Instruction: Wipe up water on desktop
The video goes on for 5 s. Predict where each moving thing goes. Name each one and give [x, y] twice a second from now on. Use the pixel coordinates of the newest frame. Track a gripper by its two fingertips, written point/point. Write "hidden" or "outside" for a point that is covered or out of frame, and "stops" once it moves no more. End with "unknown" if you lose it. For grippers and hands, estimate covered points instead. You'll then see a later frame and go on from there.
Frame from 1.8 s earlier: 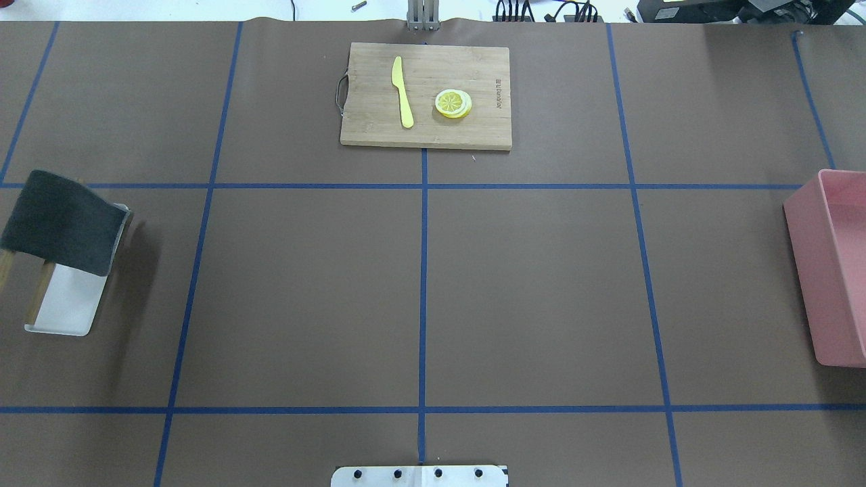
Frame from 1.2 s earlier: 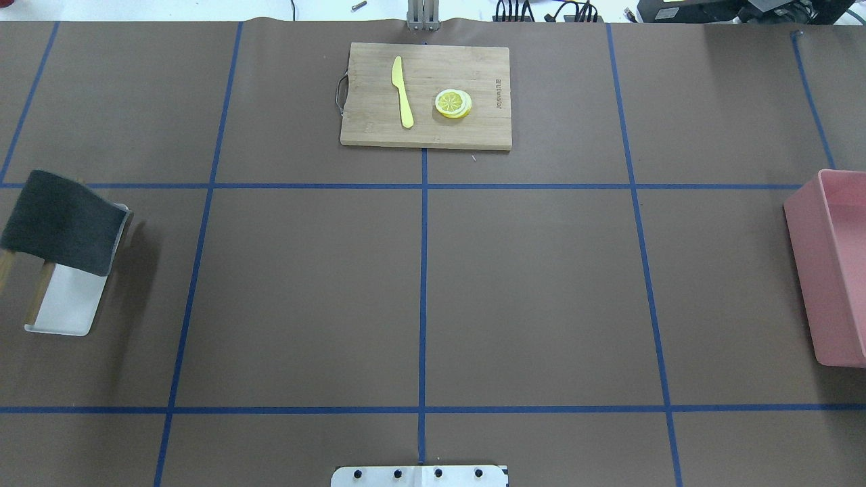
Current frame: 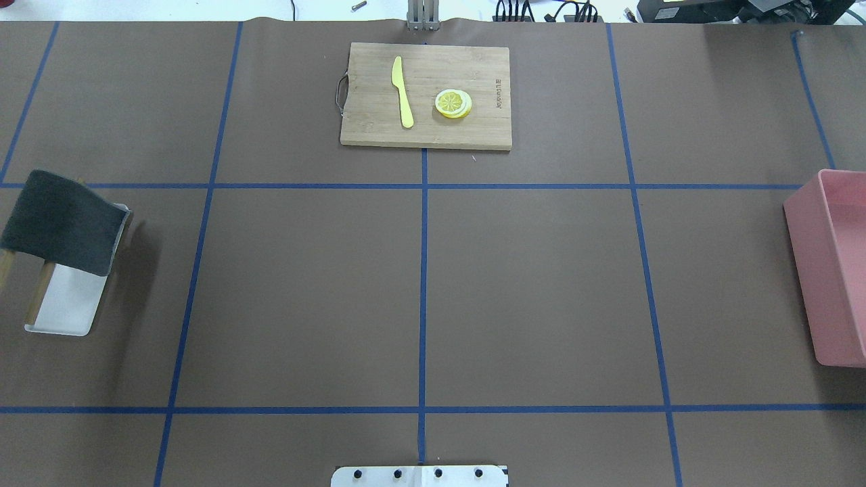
dark grey cloth: [62, 223] [62, 223] [62, 223] [62, 223] [62, 223] [62, 223] [63, 226] [66, 229] [62, 222] [47, 188] [35, 153]
robot's left gripper: outside outside outside outside outside/[14, 158] [7, 191]/[46, 180] [26, 202]/[44, 197] [26, 212]/[38, 207] [23, 206]/[24, 206] [1, 189]/[2, 189] [3, 126]/[5, 124]

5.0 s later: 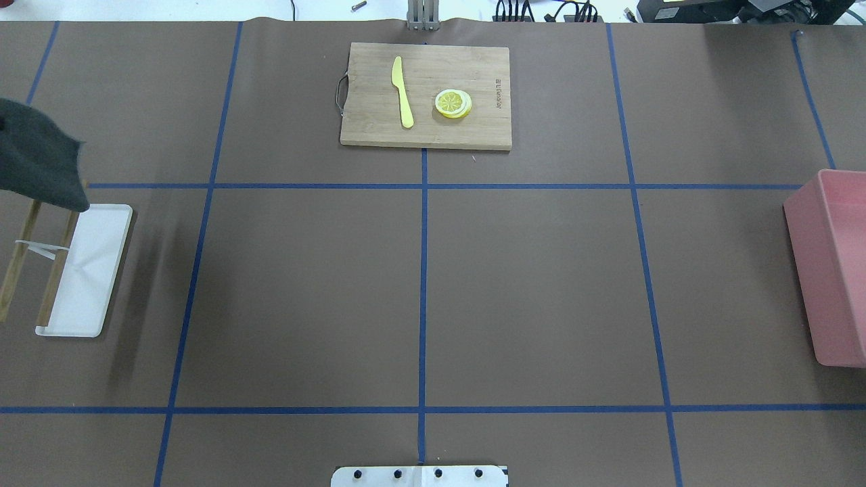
dark grey cloth: [32, 154] [114, 110] [230, 118] [328, 121] [393, 126] [420, 145] [431, 156] [425, 165] [425, 168] [426, 169] [433, 182]
robot's left gripper: [2, 128]/[4, 127] [82, 71]/[83, 69] [205, 85]/[207, 83] [308, 88]/[309, 86] [367, 89]/[368, 86] [400, 115]/[400, 113] [407, 123]/[407, 120] [407, 135]/[407, 132] [410, 142]/[411, 140] [413, 142]/[414, 140] [417, 149]/[418, 146]
robot's right gripper: outside [780, 131]/[817, 122] [655, 130]/[686, 109] [573, 140]/[605, 109] [467, 192]/[504, 155] [434, 210]/[472, 171] [433, 211]/[470, 174] [438, 202]/[457, 184] stops

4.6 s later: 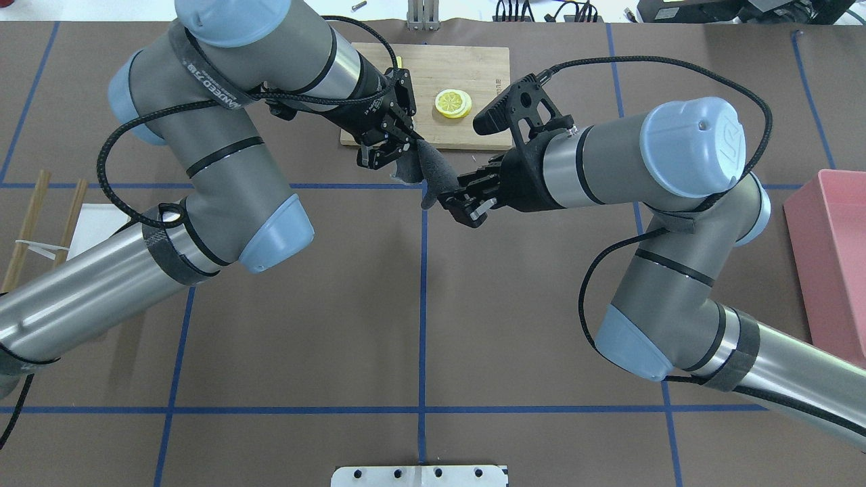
dark grey cloth: [426, 169] [434, 184] [439, 190] [441, 192] [508, 187] [613, 166] [681, 182] [657, 244] [634, 280] [591, 314] [563, 342]
robot's left gripper: [413, 143]/[414, 140] [418, 150]/[418, 148] [418, 154]/[419, 150] [381, 162]/[399, 125] [275, 111]/[314, 62] [179, 97]/[227, 69] [92, 115]/[146, 108] [78, 115]/[133, 109] stops
robot's right gripper: [441, 203]/[459, 184] [444, 200]/[457, 187] [449, 194]/[451, 193] [452, 190]/[453, 189] [523, 184]/[525, 184] [635, 159]/[637, 158] [709, 166]/[710, 165] [664, 241]/[665, 240] [622, 278]/[623, 277] [558, 323]/[559, 322] [518, 355]/[519, 354]

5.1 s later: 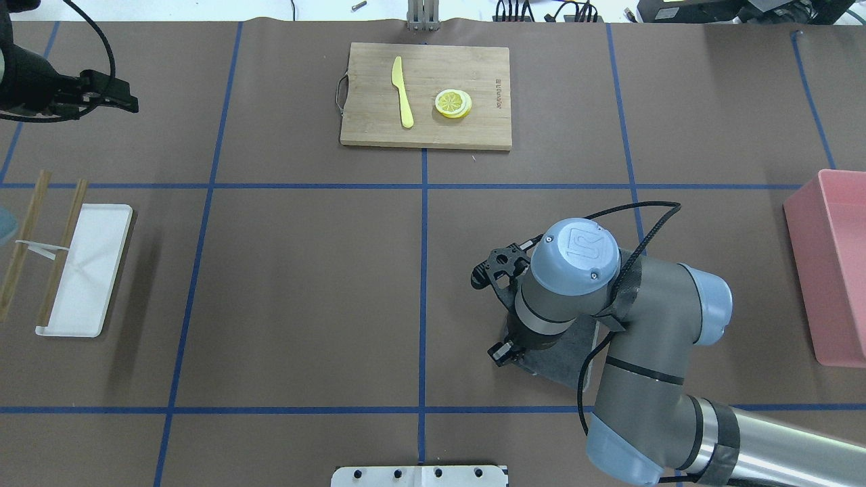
dark grey cloth: [556, 349] [579, 320] [609, 280] [628, 255] [622, 258] [590, 298] [563, 344] [576, 342] [610, 323] [643, 297] [678, 218]
robot's right gripper: [516, 354]/[517, 353] [547, 304]/[548, 303] [585, 257]/[586, 256] [618, 221]/[619, 220] [600, 234]/[602, 233] [554, 292]/[555, 292] [517, 358]/[519, 357] [546, 317]/[547, 316] [589, 300]/[590, 299] [634, 273]/[634, 272] [691, 196]/[692, 195]

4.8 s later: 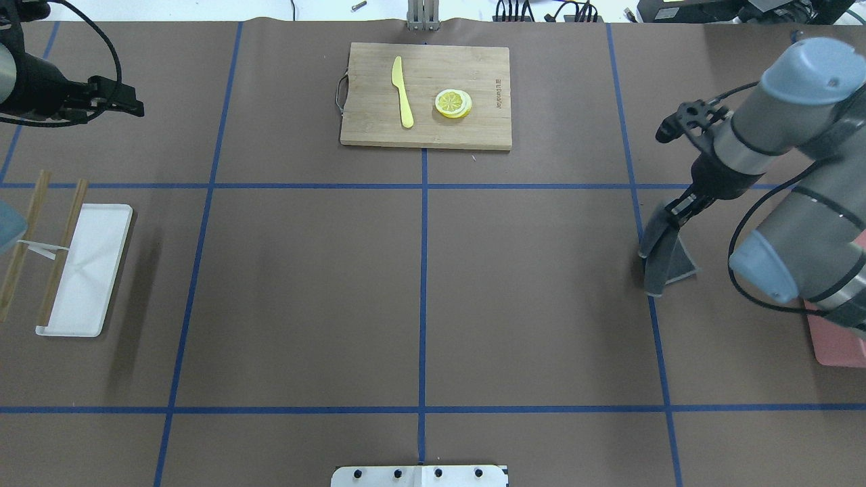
dark grey cloth: [666, 250] [721, 160] [840, 147] [849, 184] [859, 221] [862, 239] [859, 244] [856, 248] stops
robot's left gripper: [87, 117]/[139, 110] [84, 117]/[137, 110] [55, 131]/[109, 124] outside/[18, 125] outside outside outside outside outside outside outside
robot's right gripper: [672, 225]/[673, 224] [749, 133]/[750, 132] outside outside outside outside outside outside outside outside outside

